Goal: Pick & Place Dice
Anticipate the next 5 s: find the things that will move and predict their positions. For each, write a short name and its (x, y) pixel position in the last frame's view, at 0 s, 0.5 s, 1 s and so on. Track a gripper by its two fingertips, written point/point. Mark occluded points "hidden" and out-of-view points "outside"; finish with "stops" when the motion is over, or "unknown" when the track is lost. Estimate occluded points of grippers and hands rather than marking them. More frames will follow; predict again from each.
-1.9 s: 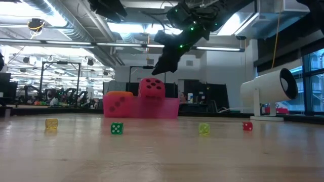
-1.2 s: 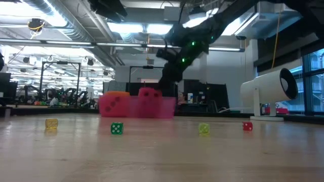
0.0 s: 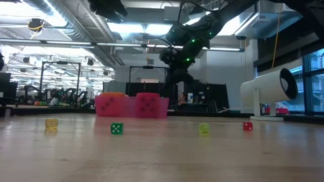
translucent pink bin: (132, 107) (132, 107) (132, 107) (132, 107) (132, 107) (132, 107) (132, 107) (132, 107) (132, 107) (124, 107) (120, 107)
large pink die: (148, 105) (148, 105) (144, 105) (141, 104) (141, 105) (141, 105) (141, 105) (141, 105) (141, 105) (133, 104) (129, 104)
large orange die: (111, 104) (111, 104) (111, 104) (111, 104) (111, 104) (111, 104) (111, 104) (111, 104) (111, 104) (103, 104) (99, 104)
robot's left gripper: (121, 21)/(127, 14) (121, 21)/(127, 14) (121, 21)/(127, 14) (121, 21)/(127, 14) (124, 23)/(130, 16) (133, 40)/(140, 38) (153, 64)/(159, 64) (160, 68)/(160, 68) (168, 93)/(168, 93) (147, 99)/(147, 99) (148, 94)/(148, 94)
robot's right gripper: (164, 89)/(164, 89) (165, 92)/(164, 90) (158, 98)/(158, 97) (151, 94)/(151, 94) (161, 82)/(161, 82) (198, 74)/(198, 74) (206, 78)/(206, 78) (201, 73)/(201, 73) stops

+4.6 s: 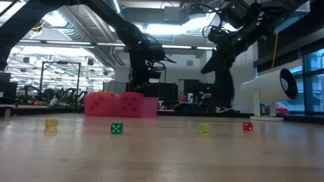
translucent pink bin: (121, 107) (119, 107) (116, 106) stops
large pink die: (131, 104) (129, 104) (120, 104) (114, 104) stops
large orange die: (100, 104) (98, 104) (94, 103) stops
robot's left gripper: (141, 101)/(141, 101) (151, 92)/(151, 92) (132, 96)/(132, 96) (136, 88)/(136, 88) (140, 60)/(140, 60) (127, 68)/(127, 68) (127, 68)/(127, 68) (129, 66)/(129, 66) (134, 58)/(134, 58) stops
robot's right gripper: (201, 73)/(201, 73) (201, 73)/(201, 73) (201, 73)/(201, 73) (203, 75)/(203, 75) (202, 70)/(201, 70) (197, 59)/(196, 60) (209, 65)/(200, 69) (245, 81)/(233, 86) (255, 117)/(239, 118) (251, 123)/(238, 122) (249, 131)/(239, 129)

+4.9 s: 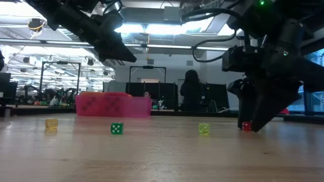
small red die: (247, 126) (236, 122) (188, 71) (151, 54) (140, 77) (136, 85) (135, 86) (134, 86) (128, 78) (130, 71) (138, 71)
robot's left gripper: (135, 59)/(135, 59) (135, 59)/(135, 58) (139, 53)/(139, 53) (127, 32)/(127, 32) (119, 37)/(119, 37) (116, 43)/(116, 43) (116, 43)/(116, 43) (116, 43)/(116, 43) (112, 60)/(112, 60) (122, 66)/(122, 66) (135, 66)/(135, 66)
robot's right gripper: (251, 131)/(239, 129) (243, 130)/(240, 129) (172, 66)/(173, 64) (152, 49)/(154, 50) (133, 80)/(136, 80) (134, 85)/(136, 85) (132, 84)/(138, 86) (132, 84)/(138, 86) (125, 75)/(131, 78) (139, 73)/(142, 71) (135, 71)/(137, 69)

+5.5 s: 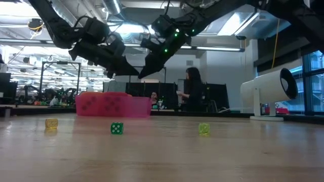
small red die: (140, 77) (139, 84) hidden hidden hidden hidden hidden hidden hidden hidden hidden
small amber die: (52, 123) (52, 123) (52, 123) (52, 123) (52, 123) (52, 123) (53, 123) (60, 124) (64, 124) stops
robot's left gripper: (138, 73)/(138, 73) (137, 74)/(137, 74) (137, 76)/(137, 76) (141, 69)/(141, 69) (134, 59)/(134, 59) (99, 63)/(99, 63) (58, 94)/(52, 90) (54, 117)/(34, 115) (62, 112)/(43, 113) (66, 124)/(48, 126) (68, 123)/(50, 126)
robot's right gripper: (138, 77)/(140, 76) (136, 78)/(138, 77) (141, 81)/(142, 80) (152, 65)/(152, 66) (175, 78)/(172, 77) (207, 77)/(205, 75) (193, 69)/(192, 68) stops

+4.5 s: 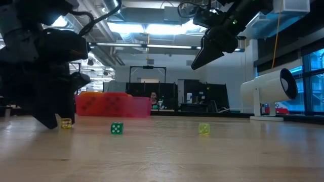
small amber die: (66, 123) (66, 123) (76, 121) (115, 102) hidden hidden hidden hidden hidden hidden hidden
robot's left gripper: (66, 124)/(48, 126) (68, 123)/(50, 126) (71, 121)/(62, 123) (116, 104)/(113, 107) (137, 90)/(138, 91) (145, 93)/(145, 94) (142, 109)/(143, 110) (141, 108)/(141, 110) (144, 89)/(144, 92) (129, 71)/(127, 69) (54, 84)/(47, 81)

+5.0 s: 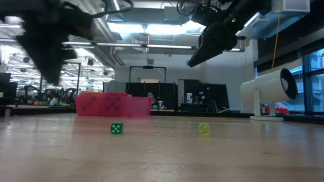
robot's left gripper: (54, 84)/(47, 81) outside outside outside outside outside outside outside outside (95, 91)/(95, 94) (142, 85)/(143, 85)
robot's right gripper: (189, 66)/(189, 65) (188, 65)/(188, 64) (178, 57)/(179, 57) (177, 48)/(177, 52) (180, 40)/(179, 46) stops

